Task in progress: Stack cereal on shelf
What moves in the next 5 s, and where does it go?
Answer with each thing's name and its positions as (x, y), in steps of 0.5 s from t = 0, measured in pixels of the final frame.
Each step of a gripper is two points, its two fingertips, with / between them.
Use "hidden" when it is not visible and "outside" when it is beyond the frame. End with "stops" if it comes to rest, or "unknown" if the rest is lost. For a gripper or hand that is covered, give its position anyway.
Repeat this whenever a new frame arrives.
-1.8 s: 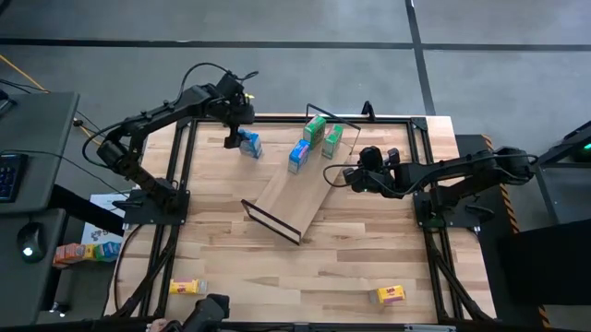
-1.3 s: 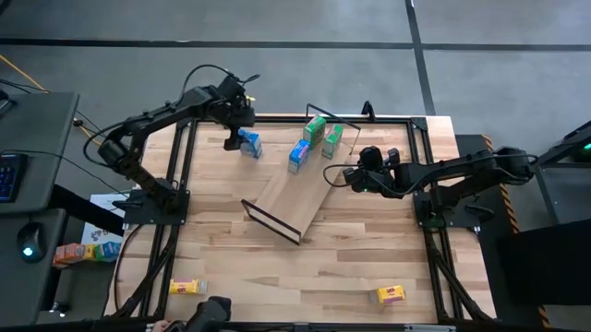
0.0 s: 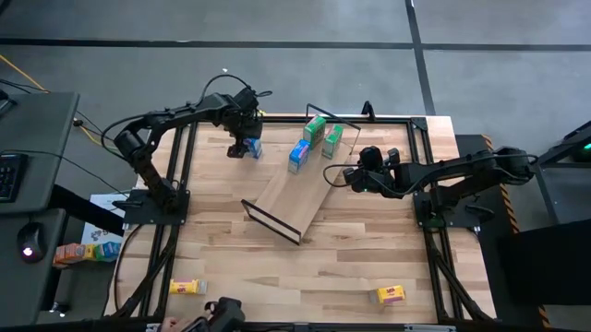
blue cereal box: (250, 145) (250, 144) (252, 132) (283, 158) (313, 185) (319, 181) (317, 173) (315, 175) stops
robot's left gripper: (251, 135)/(248, 150) (248, 138)/(245, 147) (247, 130)/(246, 136) (270, 137)/(271, 145) (306, 190)/(306, 199) (310, 172)/(312, 180) (309, 170)/(310, 178) (309, 169)/(311, 180) (312, 169)/(313, 182) (306, 153)/(308, 167) (283, 162)/(284, 165)
robot's right gripper: (360, 153)/(360, 153) (360, 153)/(360, 153) (360, 152)/(360, 152) (360, 152)/(360, 152) (366, 151)/(366, 151) (368, 153)/(368, 153) (368, 153)/(368, 153) (367, 153)/(367, 153) (367, 153)/(367, 153) (367, 154)/(367, 154) (358, 173)/(358, 173)

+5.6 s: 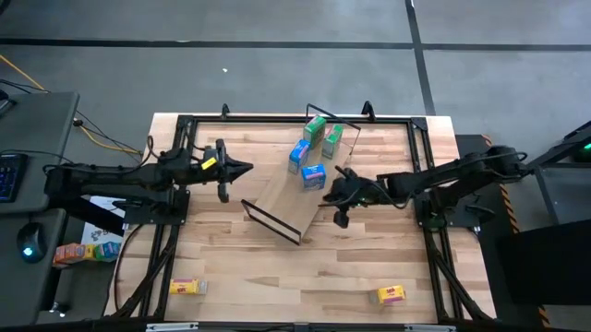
robot's right gripper: (323, 199)/(323, 199) (318, 192)/(318, 192) (319, 183)/(319, 183) (323, 171)/(323, 171) (317, 196)/(317, 196) (314, 185)/(314, 185) (312, 177)/(312, 177) (309, 191)/(309, 191) (322, 182)/(322, 182) (318, 177)/(318, 177) (317, 177)/(317, 177)

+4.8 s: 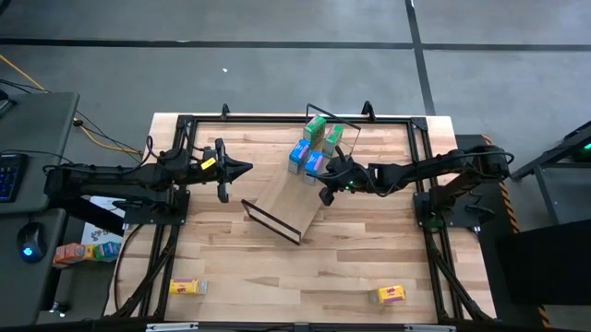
robot's right gripper: (318, 177)/(318, 177) (315, 177)/(315, 177) (318, 187)/(318, 187) (328, 223)/(328, 223) (328, 216)/(327, 212) (331, 234)/(327, 209) (349, 265)/(353, 241) (369, 301)/(378, 279) (381, 307)/(388, 284) (385, 304)/(388, 280) (390, 307)/(391, 283)

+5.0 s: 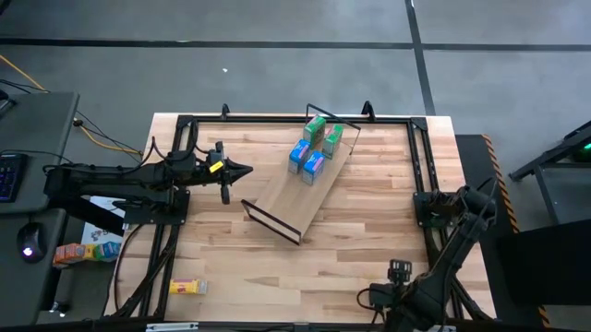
robot's left gripper: (253, 169)/(253, 169) (253, 169)/(253, 169) (252, 168)/(252, 169) (233, 163)/(233, 163) (229, 170)/(229, 171) (229, 169)/(229, 170) (232, 168)/(232, 168) stops
robot's right gripper: (390, 307)/(391, 283) (390, 298)/(391, 275) (389, 290)/(389, 283) (345, 247)/(345, 241) (324, 207)/(323, 202) (315, 205)/(313, 201) (304, 201)/(302, 197) (305, 203)/(303, 199) (307, 209)/(301, 197) (312, 202)/(304, 189) (332, 203)/(329, 189)

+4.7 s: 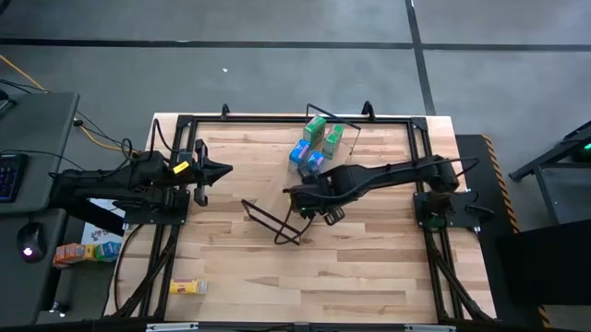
robot's right gripper: (316, 198)/(309, 185) (331, 211)/(329, 205) (331, 214)/(331, 213) (317, 214)/(317, 214) (309, 207)/(309, 207) (311, 208)/(311, 208) (306, 217)/(306, 217) (305, 213)/(305, 213) (305, 207)/(305, 207) (305, 212)/(305, 212) (302, 217)/(302, 217)

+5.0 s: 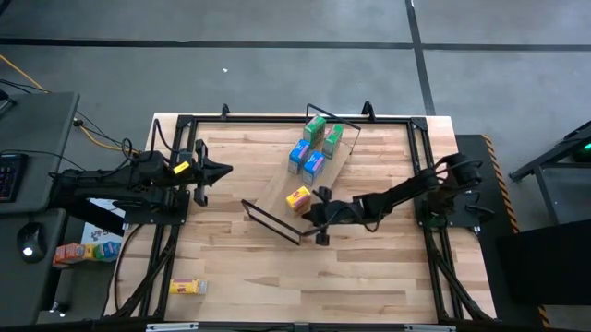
robot's left gripper: (234, 168)/(234, 168) (234, 168)/(234, 168) (234, 168)/(234, 168) (234, 168)/(234, 168) (234, 169)/(234, 169) (234, 168)/(234, 168) (240, 170)/(240, 171) (244, 169)/(244, 174) (244, 166)/(244, 183) (249, 182)/(243, 203) (232, 246)/(216, 265)
robot's right gripper: (302, 217)/(302, 217) (306, 209)/(306, 209) (307, 205)/(307, 205) (304, 213)/(304, 213) (314, 215)/(314, 215) (345, 201)/(345, 201) (343, 187)/(343, 187) stops

